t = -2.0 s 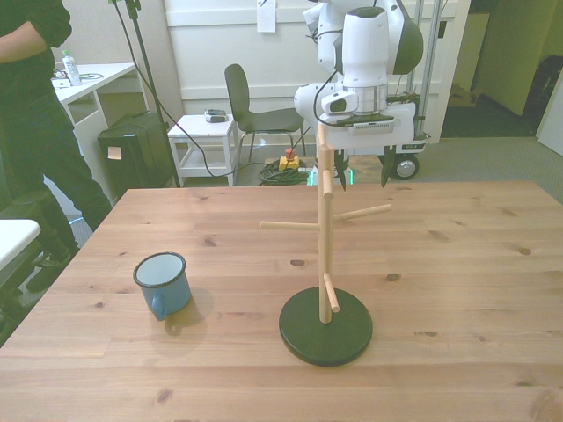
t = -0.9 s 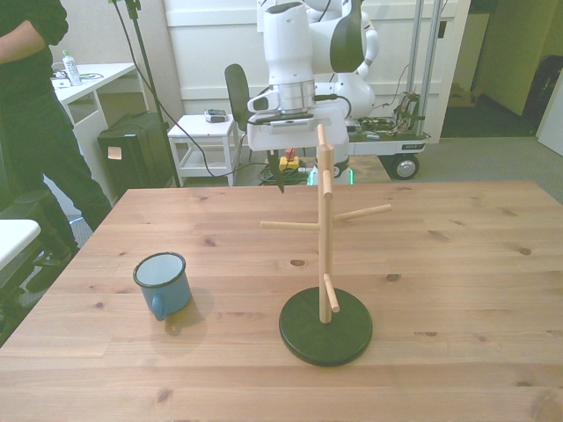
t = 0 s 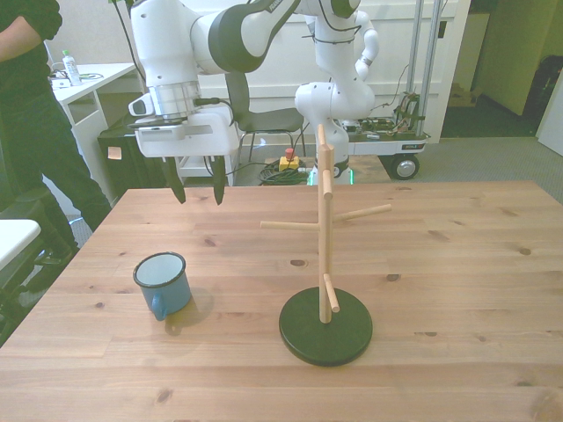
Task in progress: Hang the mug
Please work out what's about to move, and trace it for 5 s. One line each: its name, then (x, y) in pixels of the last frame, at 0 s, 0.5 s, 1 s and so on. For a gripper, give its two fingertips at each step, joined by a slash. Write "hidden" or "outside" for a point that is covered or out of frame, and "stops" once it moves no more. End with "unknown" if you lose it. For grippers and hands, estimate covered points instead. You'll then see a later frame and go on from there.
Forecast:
blue enamel mug: (163, 285) (163, 285) (163, 285) (163, 285) (163, 285) (163, 285) (162, 281) (160, 276) (159, 260) (160, 228) (171, 208)
robot gripper: (183, 203)/(219, 205) (156, 218)/(191, 221) (136, 234)/(170, 239) (125, 249)/(160, 256) (125, 256)/(158, 262) (131, 261)/(154, 265) (135, 262)/(149, 264) (136, 260)/(145, 261) (138, 244)/(143, 245) (140, 209)/(145, 210) (150, 187)/(156, 188)

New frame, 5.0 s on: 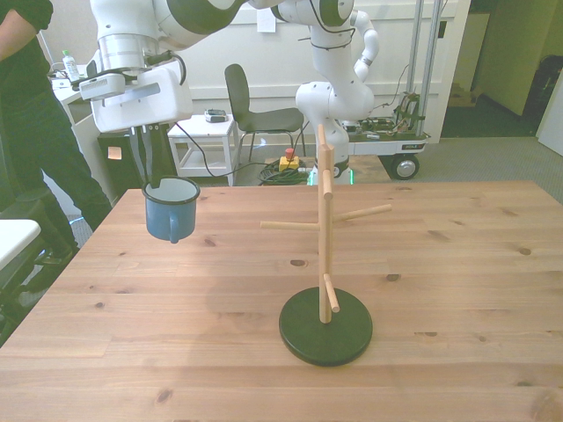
blue enamel mug: (171, 208) (182, 198) (184, 182) (171, 172) (208, 161) (221, 163) (219, 169) (221, 182) (245, 202) (248, 202) (255, 204)
robot gripper: (150, 187)/(156, 188) (162, 178)/(167, 178) (163, 161)/(169, 161) (152, 150)/(158, 151) (185, 138)/(192, 138) (197, 138)/(204, 138) (194, 144)/(201, 144) (198, 157)/(204, 157) (223, 177)/(230, 177) (226, 176)/(232, 176) (233, 178)/(239, 178)

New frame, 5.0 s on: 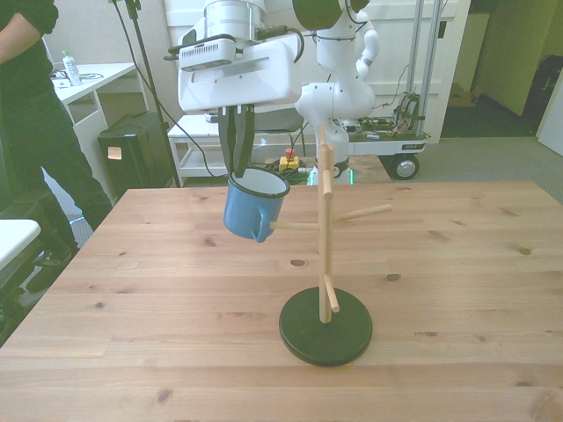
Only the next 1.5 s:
blue enamel mug: (255, 204) (263, 215) (269, 217) (274, 224)
robot gripper: (233, 178)/(239, 178) (242, 187)/(248, 188) (246, 191)/(252, 193) (246, 190)/(256, 191)

